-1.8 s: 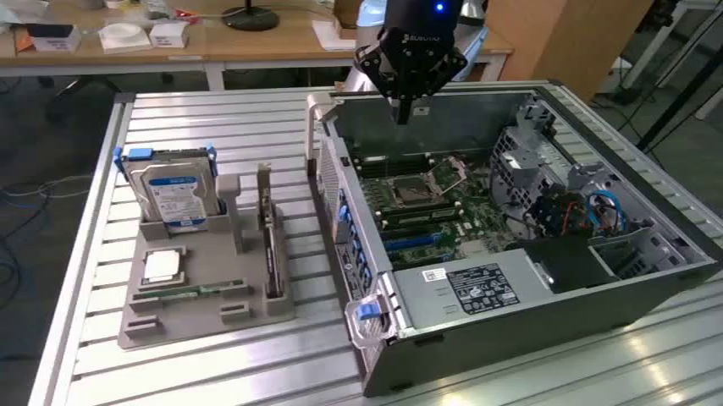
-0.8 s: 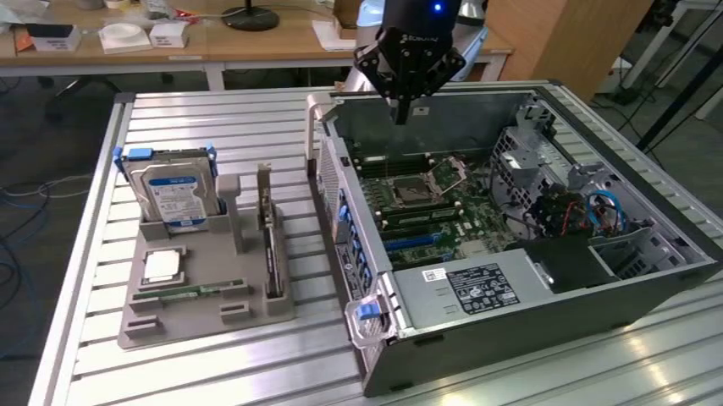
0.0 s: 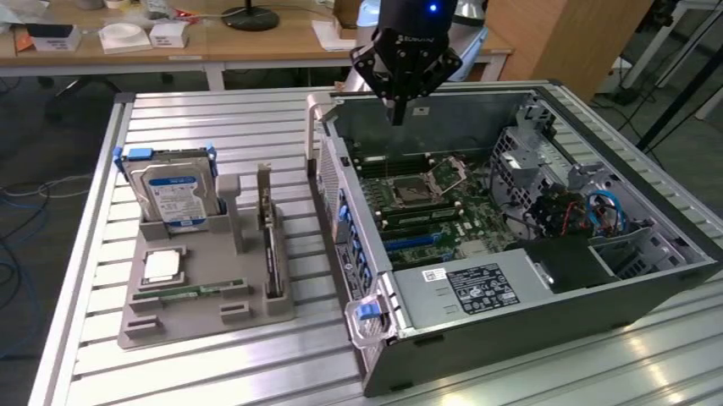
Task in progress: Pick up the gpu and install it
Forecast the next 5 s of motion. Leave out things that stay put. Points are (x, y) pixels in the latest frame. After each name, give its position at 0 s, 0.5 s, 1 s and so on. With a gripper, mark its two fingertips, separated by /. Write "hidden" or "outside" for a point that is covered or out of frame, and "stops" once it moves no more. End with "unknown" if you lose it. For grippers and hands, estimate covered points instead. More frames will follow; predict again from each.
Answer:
gripper: (394, 122)/(394, 122) (392, 123)/(392, 123) (391, 123)/(390, 123) (390, 123)/(389, 123) (389, 123)/(388, 123) (387, 124)/(387, 124) (386, 124)/(385, 124) (383, 124)/(383, 124) (381, 125)/(380, 125) stops

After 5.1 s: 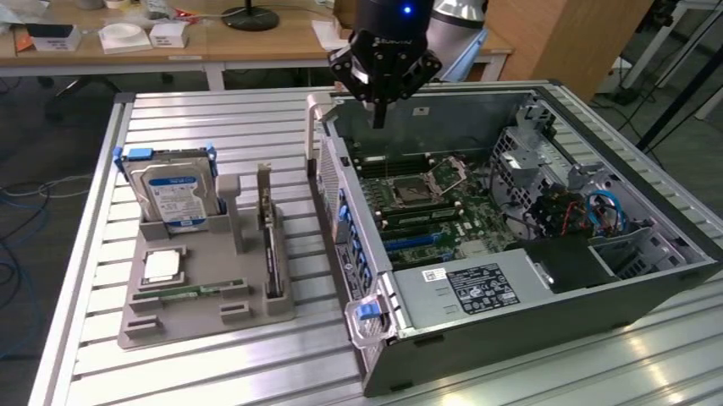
gripper: (375, 126)/(375, 126) (373, 126)/(373, 126) (371, 126)/(371, 126) (369, 126)/(368, 126) (367, 127)/(366, 127) (365, 127)/(364, 127) (362, 127)/(362, 127) (359, 128)/(359, 128) (356, 128)/(356, 128) (352, 129)/(351, 129) (347, 129)/(347, 129)

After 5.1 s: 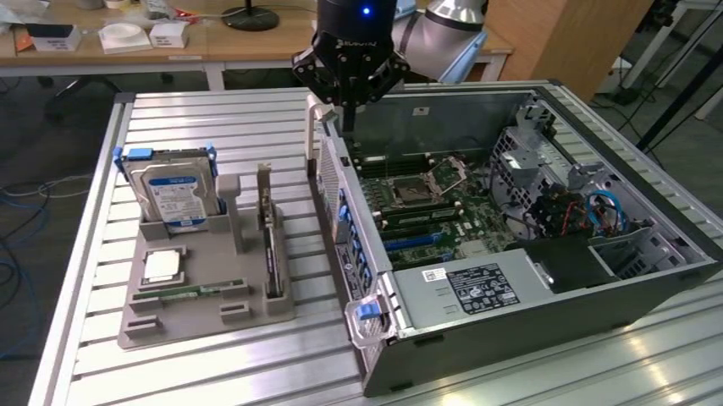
gripper: (346, 129)/(346, 129) (343, 130)/(342, 130) (339, 130)/(339, 130) (335, 130)/(335, 130) (332, 131)/(332, 131) (328, 131)/(328, 131) (324, 132)/(323, 132) (319, 132)/(318, 132) (314, 133)/(313, 133) (308, 133)/(307, 133) (302, 134)/(302, 134)

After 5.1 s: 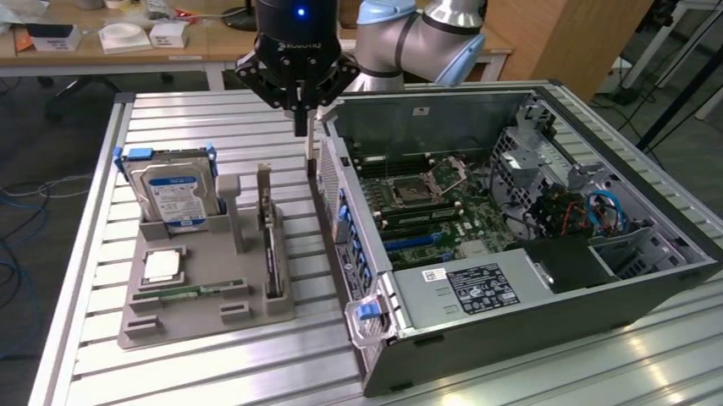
gripper: (301, 134)/(301, 134) (295, 135)/(295, 135) (290, 135)/(290, 135) (285, 136)/(284, 136) (278, 137)/(278, 137) (274, 137)/(273, 137) (269, 138)/(269, 138) stops

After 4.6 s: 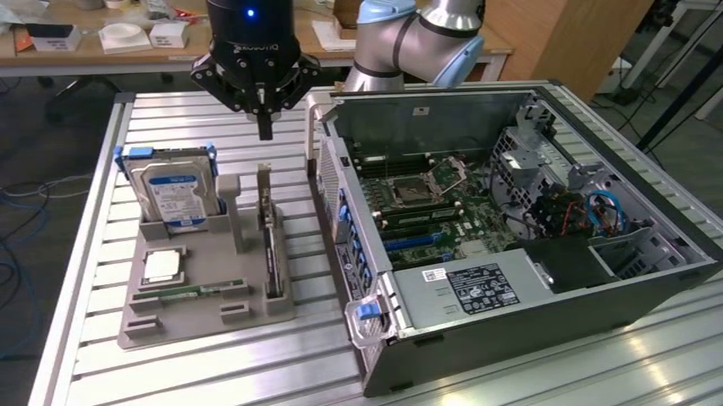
gripper: (266, 138)/(266, 138) (266, 138)/(266, 138) (266, 138)/(266, 138) (266, 138)/(266, 138) (266, 138)/(265, 138) (275, 138)/(257, 139) (282, 137)/(249, 138) (282, 137)/(249, 138) (282, 139)/(250, 141) stops

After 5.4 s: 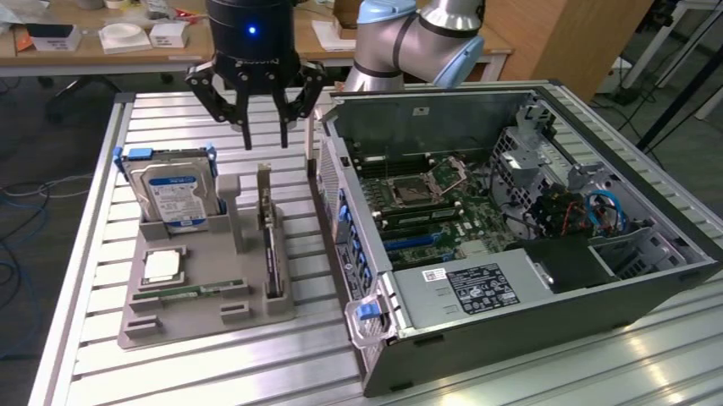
gripper: (282, 145)/(250, 147) (283, 148)/(251, 149) (283, 150)/(251, 152) (283, 153)/(251, 155) (283, 155)/(252, 157) (283, 157)/(252, 159) (284, 160)/(252, 162) (284, 164)/(253, 166) (285, 168)/(253, 170) (286, 171)/(254, 174) (286, 175)/(254, 177)

